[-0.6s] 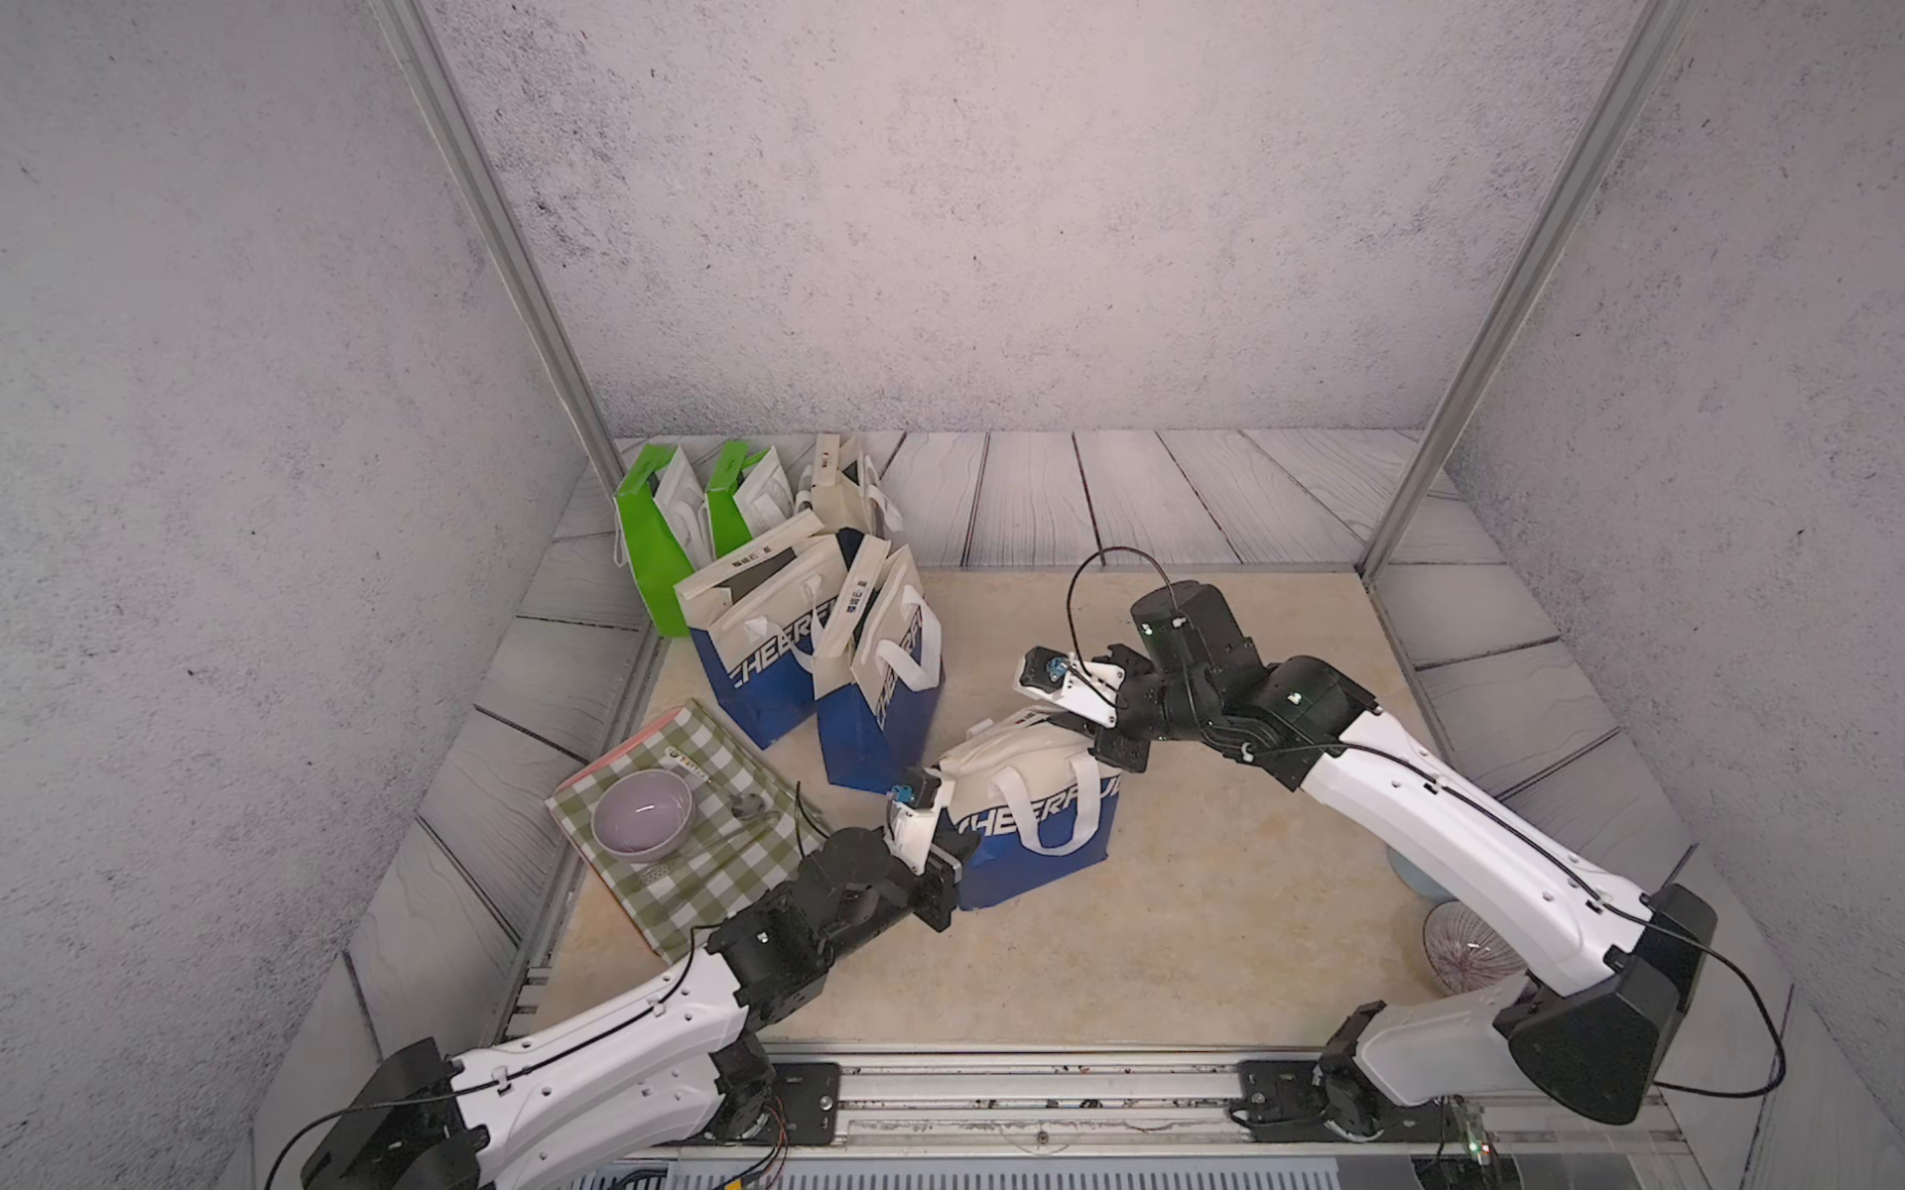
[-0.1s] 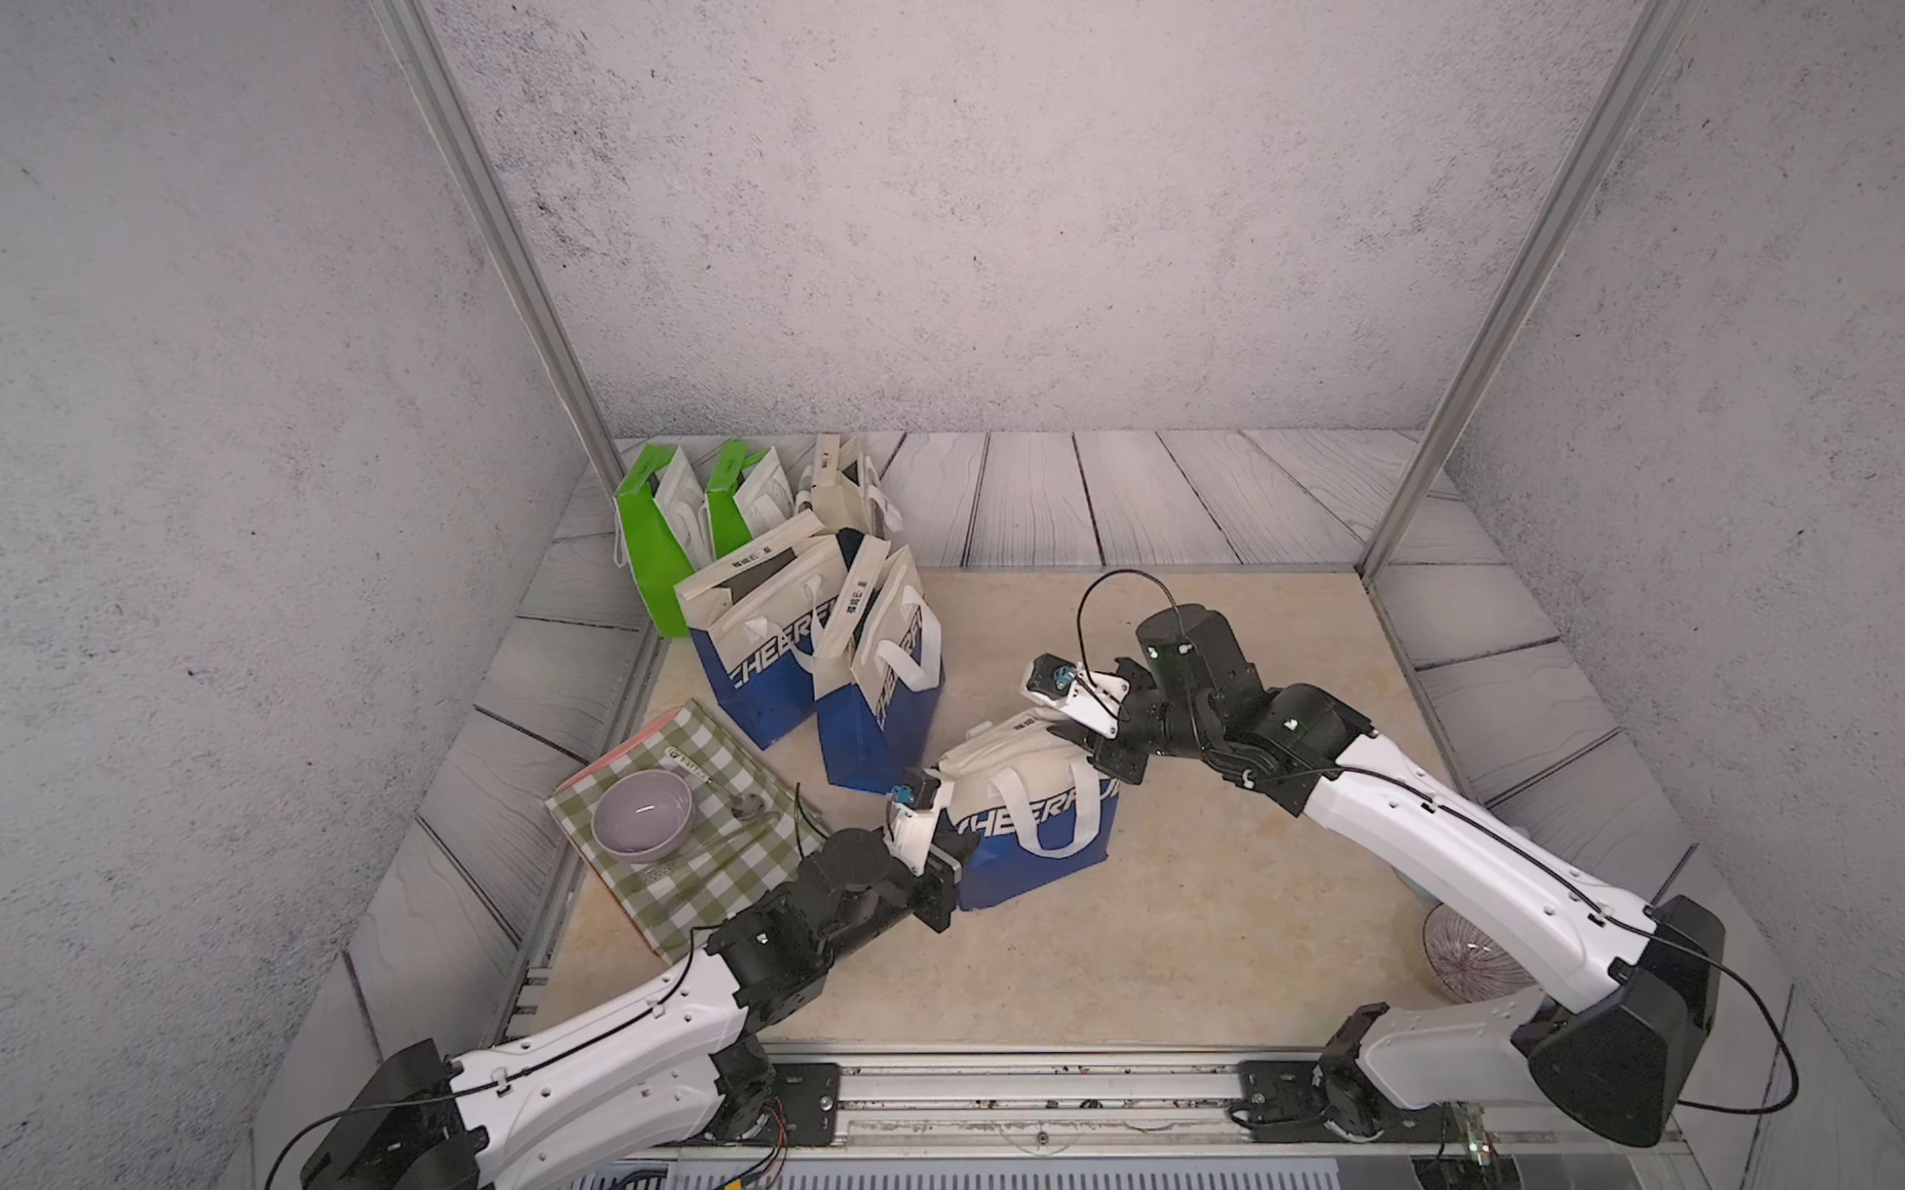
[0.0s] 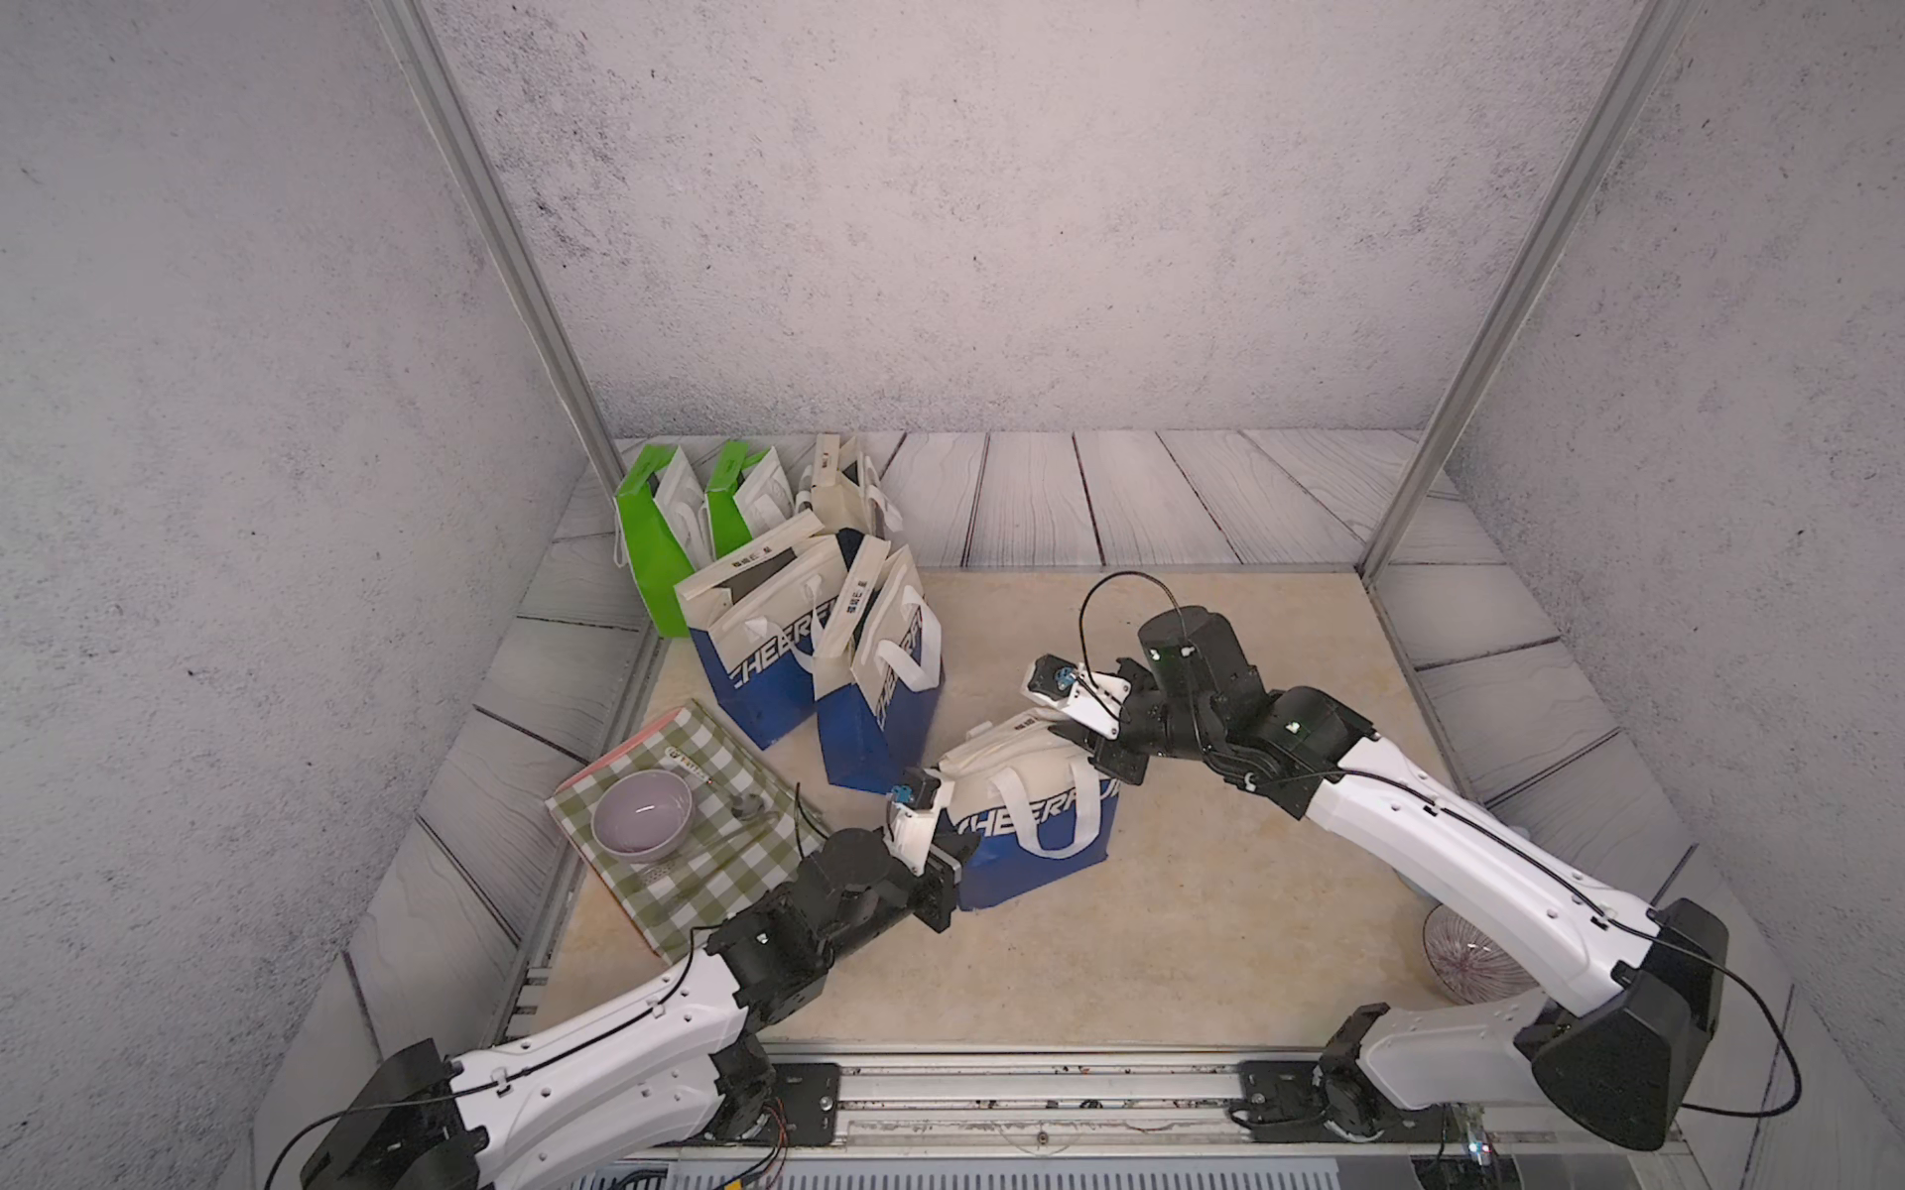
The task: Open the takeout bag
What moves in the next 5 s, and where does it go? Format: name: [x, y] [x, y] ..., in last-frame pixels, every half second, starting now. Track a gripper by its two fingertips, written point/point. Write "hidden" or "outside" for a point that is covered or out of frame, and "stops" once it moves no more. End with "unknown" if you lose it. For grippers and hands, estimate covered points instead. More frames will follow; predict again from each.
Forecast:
blue and cream takeout bag: [1030, 806] [1035, 800] [1040, 793] [1027, 763] [1006, 724] [988, 690] stops
robot's left gripper: [975, 836]/[977, 837] [976, 837]/[977, 838] [975, 834]/[976, 835] [972, 837]/[973, 838] [961, 801]/[966, 803] [897, 781]/[951, 799] [781, 743]/[862, 743] [714, 760]/[789, 753] [713, 733]/[778, 727] [722, 724]/[796, 719] [725, 730]/[799, 725]
robot's right gripper: [1054, 727]/[1062, 703] [1061, 715]/[1061, 714] [1062, 680]/[1062, 680] [1064, 649]/[1064, 649] [1004, 603]/[1004, 603] [962, 594]/[979, 556] [1121, 633]/[1172, 597] [1264, 744]/[1321, 745] [1303, 740]/[1356, 754] [1277, 723]/[1333, 734] [1265, 721]/[1340, 735]

